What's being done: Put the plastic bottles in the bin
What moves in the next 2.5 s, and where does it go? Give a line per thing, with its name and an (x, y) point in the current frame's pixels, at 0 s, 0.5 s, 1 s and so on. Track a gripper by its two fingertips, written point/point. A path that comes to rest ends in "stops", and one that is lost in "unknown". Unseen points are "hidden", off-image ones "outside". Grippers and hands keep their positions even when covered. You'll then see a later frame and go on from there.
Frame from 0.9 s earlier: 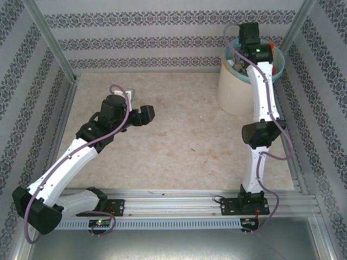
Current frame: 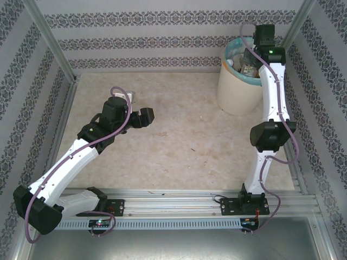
robot's left gripper: (136, 113)/(152, 112) (133, 111)/(150, 111) (97, 107)/(120, 105) (90, 130)/(110, 127) (102, 128)/(120, 128) (99, 121)/(118, 120)
robot's right gripper: (252, 59)/(259, 59) (248, 53)/(262, 56) (249, 79)/(267, 82) (228, 128)/(243, 128) (232, 125)/(248, 128) (226, 114)/(245, 115)

